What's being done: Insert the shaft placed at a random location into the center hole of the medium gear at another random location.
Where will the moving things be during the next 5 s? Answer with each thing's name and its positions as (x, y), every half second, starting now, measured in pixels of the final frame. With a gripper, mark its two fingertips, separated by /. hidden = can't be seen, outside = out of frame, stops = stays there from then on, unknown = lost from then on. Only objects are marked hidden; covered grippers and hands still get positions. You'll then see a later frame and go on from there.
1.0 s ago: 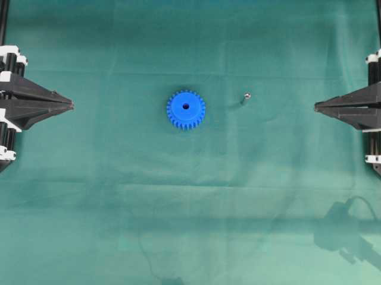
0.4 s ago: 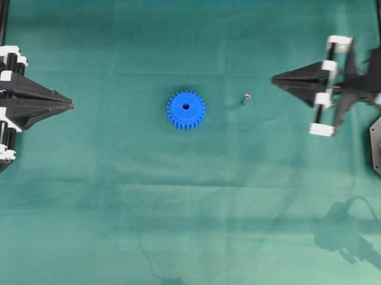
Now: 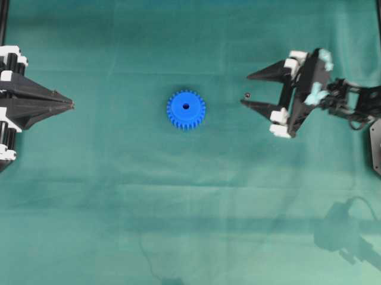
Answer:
small metal shaft: (246, 99) (246, 99) (246, 96) (246, 93) (233, 90) (189, 100) (186, 100) (186, 102) (186, 102) (186, 97) (186, 101)
right gripper: (247, 77)/(240, 102) (243, 87)/(240, 98) (241, 88)/(239, 95) (240, 85)/(239, 92) (227, 83)/(225, 90) (183, 93)/(181, 100) (179, 93)/(177, 100) (180, 96)/(177, 102) (179, 96)/(177, 102) (178, 90)/(176, 97) (179, 94)/(177, 101)

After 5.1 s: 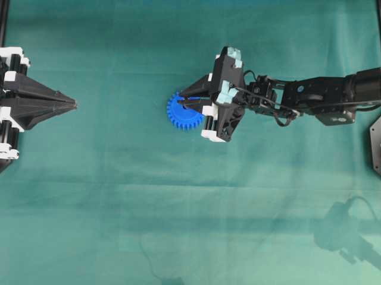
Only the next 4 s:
right gripper: (179, 94)/(177, 102) (179, 97)/(177, 103) (178, 100)/(176, 107) (178, 98)/(176, 109) (180, 89)/(175, 115) (185, 78)/(179, 106) (214, 80)/(209, 108) (262, 83)/(258, 112) (268, 85)/(264, 114)

